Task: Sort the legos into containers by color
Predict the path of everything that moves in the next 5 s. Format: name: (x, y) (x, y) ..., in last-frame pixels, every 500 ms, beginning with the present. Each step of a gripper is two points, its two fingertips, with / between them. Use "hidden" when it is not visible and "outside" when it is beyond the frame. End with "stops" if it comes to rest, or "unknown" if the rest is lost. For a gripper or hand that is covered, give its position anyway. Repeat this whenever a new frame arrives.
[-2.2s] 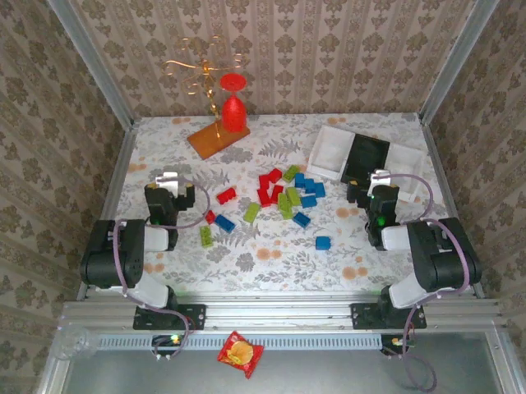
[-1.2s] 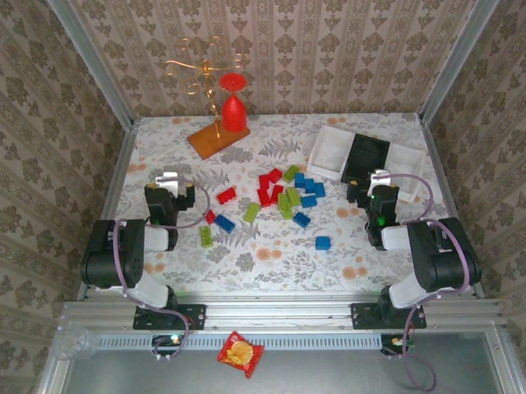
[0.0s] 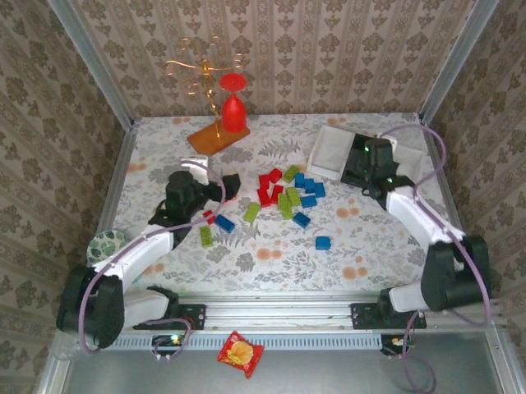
white and black three-compartment tray: (366, 163) (354, 159) (342, 156) (333, 153) stops
blue lego brick: (320, 190) (320, 190) (320, 190) (320, 190) (320, 190) hidden hidden hidden hidden hidden (362, 161)
robot's left gripper: (209, 170)/(235, 173) (224, 175)/(250, 180) (222, 175)/(248, 180) (220, 178)/(246, 183) (220, 186)/(246, 191) (224, 189)/(250, 194) (224, 189)/(250, 194) (224, 189)/(250, 194) (224, 190)/(250, 195) (230, 186)/(256, 192) (236, 186)/(261, 194)
robot's right gripper: (357, 157)/(383, 165) (345, 156)/(359, 160) (330, 148)/(340, 150) (306, 156)/(317, 156) (316, 166)/(339, 165) (318, 191)/(333, 191) (315, 189)/(330, 189) (321, 188)/(332, 188) (323, 189)/(331, 189) (360, 151)/(368, 153) (357, 148)/(373, 153)

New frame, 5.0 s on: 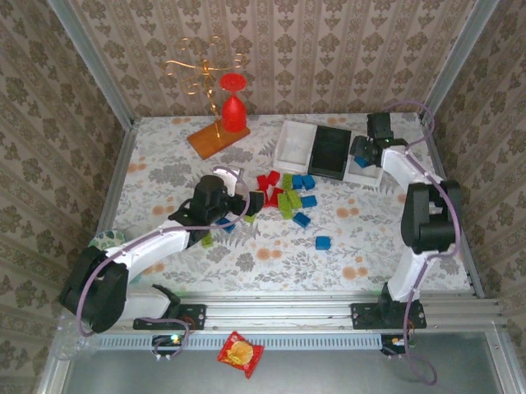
blue lego brick: (323, 243) hidden hidden hidden hidden (363, 168) (365, 171) stops
blue lego brick: (302, 219) (302, 219) (302, 219) (302, 219) (302, 219) (302, 219) (302, 219) hidden hidden hidden (355, 167)
robot's left gripper: (236, 186)/(261, 193) (260, 202)/(277, 217) (264, 212)/(277, 230) (260, 207)/(276, 225) (258, 204)/(275, 222) (255, 202)/(273, 219) (234, 199)/(257, 210) (230, 197)/(253, 207) (231, 198)/(253, 207) (243, 200)/(263, 213) (244, 201)/(264, 213)
robot's right gripper: (358, 148)/(374, 153) (321, 213)/(346, 212) (316, 244)/(336, 242) (326, 220)/(338, 220) (360, 157)/(371, 160) (353, 156)/(373, 161) (294, 211)/(317, 204) (291, 223)/(306, 216) (299, 217)/(307, 214) (358, 157)/(367, 159) (355, 153)/(370, 158)

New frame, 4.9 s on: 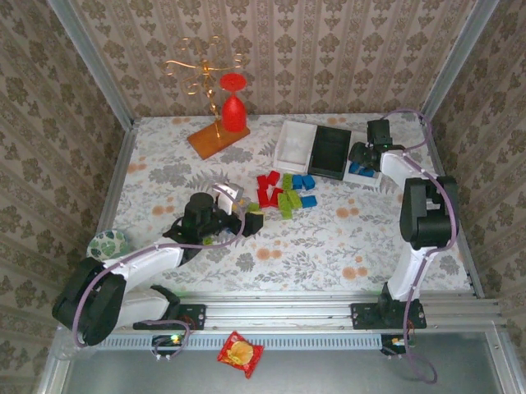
blue lego brick: (308, 181) (308, 181) hidden hidden hidden (304, 177) hidden hidden hidden hidden (367, 163)
robot's right gripper: (356, 154)/(369, 159) (309, 180)/(328, 180) (301, 183)/(317, 181) (309, 187)/(321, 185) (308, 183)/(320, 181) (304, 185)/(312, 183) (302, 183)/(313, 182) (302, 180)/(317, 177) (302, 178)/(311, 176) (345, 157)/(354, 158) (363, 145)/(376, 150)

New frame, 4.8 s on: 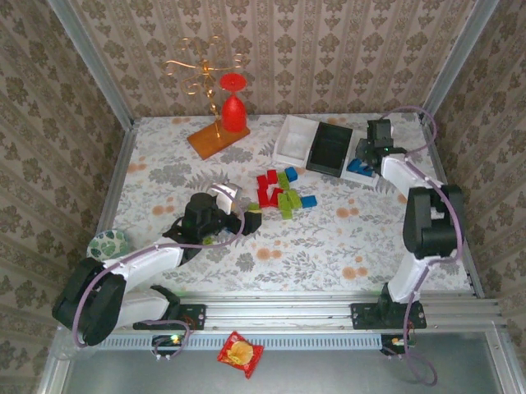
long red lego brick: hidden hidden hidden hidden hidden hidden (286, 126) (294, 137) stops
robot's left gripper: (240, 200)/(261, 212) (242, 202)/(263, 214) (219, 207)/(243, 210) (204, 202)/(229, 204) (226, 193)/(238, 198) (240, 189)/(246, 191) (279, 129)/(285, 131) (297, 123)/(306, 126) (293, 122)/(308, 129) (256, 144)/(275, 152) (217, 206)/(237, 209)
robot's right gripper: (364, 150)/(373, 152) (349, 150)/(368, 155) (303, 196)/(325, 192) (286, 213)/(309, 203) (288, 208)/(312, 197) (306, 200)/(332, 195) (318, 195)/(346, 193) (324, 194)/(354, 193) (317, 197)/(347, 194) (313, 199)/(342, 194) (311, 198)/(341, 193)

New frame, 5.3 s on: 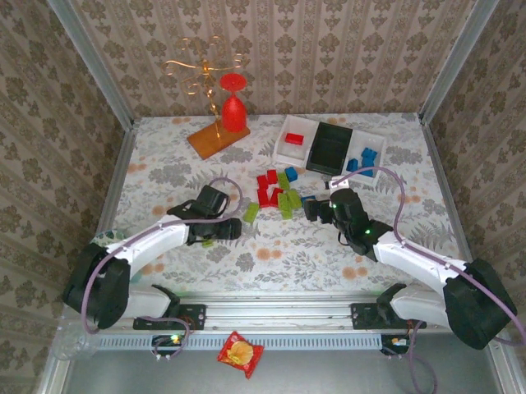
long blue lego brick: hidden hidden hidden hidden hidden hidden hidden (244, 172) (258, 151) (279, 134) (310, 127)
robot's left gripper: (216, 228)/(236, 229) (220, 228)/(239, 228) (221, 223)/(239, 223) (222, 222)/(234, 223) (225, 217)/(238, 219) (231, 213)/(240, 214) (232, 202)/(241, 203) (237, 182)/(246, 184) (251, 155)/(259, 157) (271, 131)/(280, 134) (298, 126)/(306, 129)
robot's right gripper: (310, 201)/(339, 196) (310, 199)/(338, 195) (309, 201)/(338, 196) (309, 201)/(338, 197) (309, 200)/(338, 196) (314, 193)/(343, 190) (323, 178)/(352, 180) (316, 169)/(345, 171) (319, 164)/(349, 165) (333, 166)/(363, 170) (349, 168)/(381, 175)

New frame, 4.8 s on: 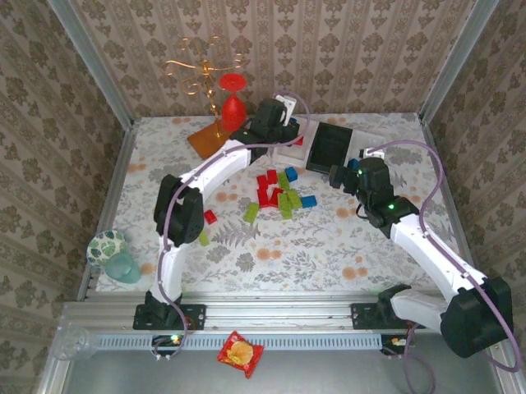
long blue lego brick: (292, 123) (338, 132) (359, 150) hidden (362, 158) hidden (362, 158) stops
robot's left gripper: (286, 123)/(294, 126) (335, 136)/(342, 139) (358, 151)/(365, 155) (355, 144)/(372, 153) (297, 149)/(316, 157) (225, 186)/(247, 189) (200, 211)/(223, 212) (198, 214)/(220, 212) (213, 217)/(230, 216) (220, 213)/(228, 213) (268, 146)/(276, 147)
robot's right gripper: (339, 169)/(369, 174) (386, 153)/(418, 167) (387, 150)/(419, 164) (386, 154)/(418, 167) (359, 159)/(391, 167) (303, 185)/(333, 182) (285, 200)/(313, 191) (290, 197)/(318, 189) (292, 196)/(320, 189) (300, 191)/(328, 186) (317, 169)/(346, 171)

